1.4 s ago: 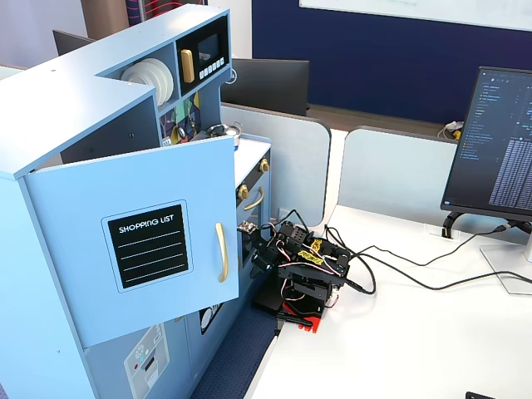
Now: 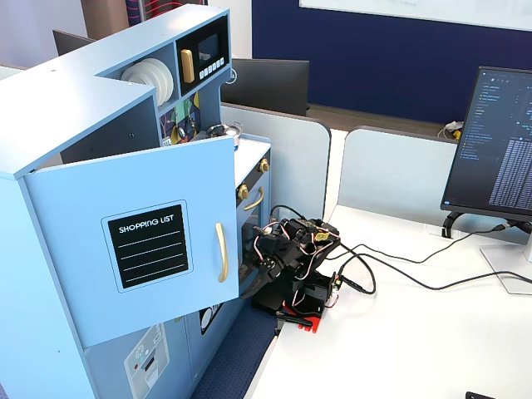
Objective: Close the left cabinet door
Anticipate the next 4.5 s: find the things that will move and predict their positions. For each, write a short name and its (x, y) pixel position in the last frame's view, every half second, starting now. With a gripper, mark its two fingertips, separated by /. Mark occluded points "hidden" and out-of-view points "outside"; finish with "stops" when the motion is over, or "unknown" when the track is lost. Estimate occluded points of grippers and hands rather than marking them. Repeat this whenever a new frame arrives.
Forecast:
blue cabinet door with shopping list: (143, 237) (143, 237) (143, 237) (142, 235) (127, 223) (107, 215) stops
black robot gripper: (233, 288)/(241, 298) (233, 288)/(243, 296) (234, 288)/(245, 295) (231, 286)/(243, 291) (197, 260)/(205, 268) (171, 236)/(174, 245) (191, 256)/(195, 260) (229, 267)/(233, 270) (249, 277)/(253, 280) (249, 279)/(253, 282)

